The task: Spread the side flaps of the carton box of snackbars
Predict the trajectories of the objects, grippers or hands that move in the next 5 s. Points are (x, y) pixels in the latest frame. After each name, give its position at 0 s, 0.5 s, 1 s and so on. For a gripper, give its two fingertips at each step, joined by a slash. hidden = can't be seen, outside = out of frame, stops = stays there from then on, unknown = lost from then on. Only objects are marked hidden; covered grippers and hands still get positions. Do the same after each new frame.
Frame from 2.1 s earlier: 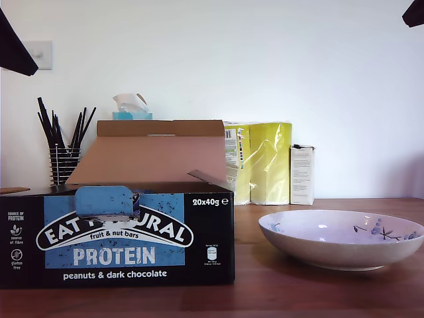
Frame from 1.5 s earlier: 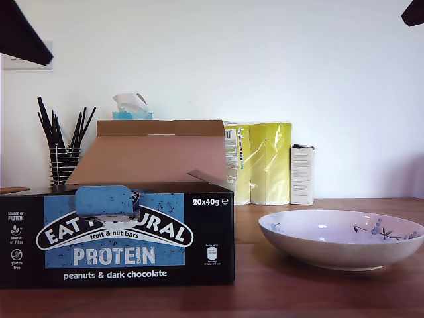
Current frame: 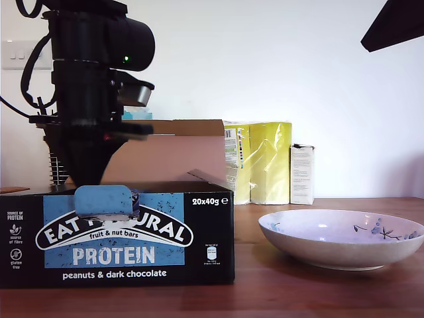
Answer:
snack bar carton box: (122, 209) (117, 210) (113, 210) (111, 211) (111, 211) (104, 211) (100, 211) stops
robot's left gripper: (92, 202)/(93, 202) (71, 202)/(71, 202) (72, 174)/(72, 174) (84, 179)/(84, 179) (66, 180)/(66, 180) (54, 177)/(54, 177) (37, 173)/(38, 173) (24, 168)/(24, 168) (5, 165)/(5, 165) (0, 169)/(1, 169) (1, 176)/(1, 177)

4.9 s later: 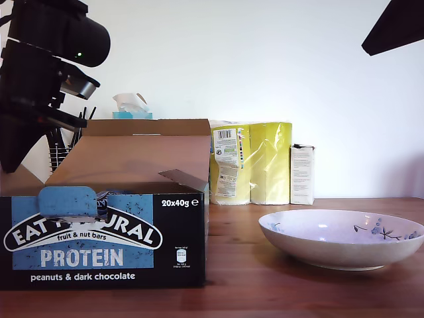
robot's left gripper: (4, 173)/(4, 173) outside (63, 152)/(64, 152) (125, 158)/(125, 158) (163, 182)/(164, 182) (180, 175)/(181, 175) (234, 157)/(234, 157) (246, 192)/(247, 192) (258, 211)/(258, 211) (238, 93)/(239, 93) (161, 114)/(161, 114)
robot's right gripper: (363, 53)/(364, 54) (363, 53)/(364, 54) (361, 50)/(361, 50) (397, 21)/(397, 21) outside outside outside outside outside outside outside

